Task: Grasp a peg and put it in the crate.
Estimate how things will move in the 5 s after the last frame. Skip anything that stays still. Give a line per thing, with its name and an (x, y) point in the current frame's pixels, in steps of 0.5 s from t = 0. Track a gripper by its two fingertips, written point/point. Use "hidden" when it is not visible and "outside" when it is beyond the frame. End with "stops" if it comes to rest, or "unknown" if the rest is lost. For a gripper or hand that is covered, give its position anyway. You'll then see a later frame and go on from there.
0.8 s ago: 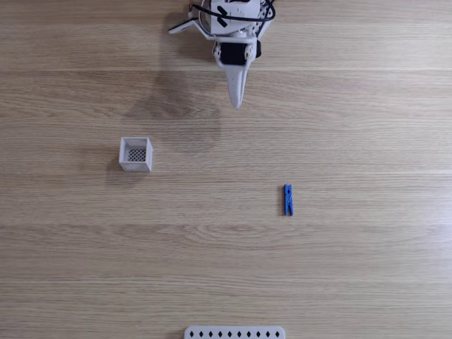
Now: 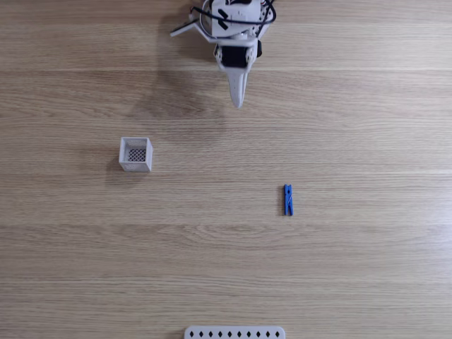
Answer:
blue clothes peg: (288, 200) (288, 200) (288, 200) (288, 200) (288, 200) hidden (251, 186) (184, 162) (117, 137) (127, 149) (133, 156)
gripper: (240, 105)/(240, 105) (247, 107)/(247, 107) (253, 148)/(253, 148) (287, 191)/(306, 189) (287, 194)/(307, 191) (278, 196)/(286, 195) (270, 192)/(274, 192) (189, 163)/(193, 163) (126, 136)/(129, 138) (131, 144)/(134, 146) (132, 144)/(134, 145)

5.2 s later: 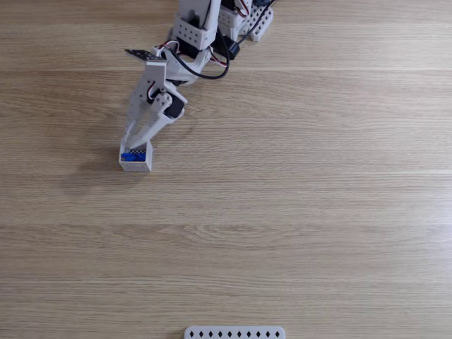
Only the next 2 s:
gripper: (134, 145)/(134, 146) (199, 150)/(199, 150) (252, 113)/(252, 113) (244, 106)/(244, 106) (243, 106)/(243, 106)

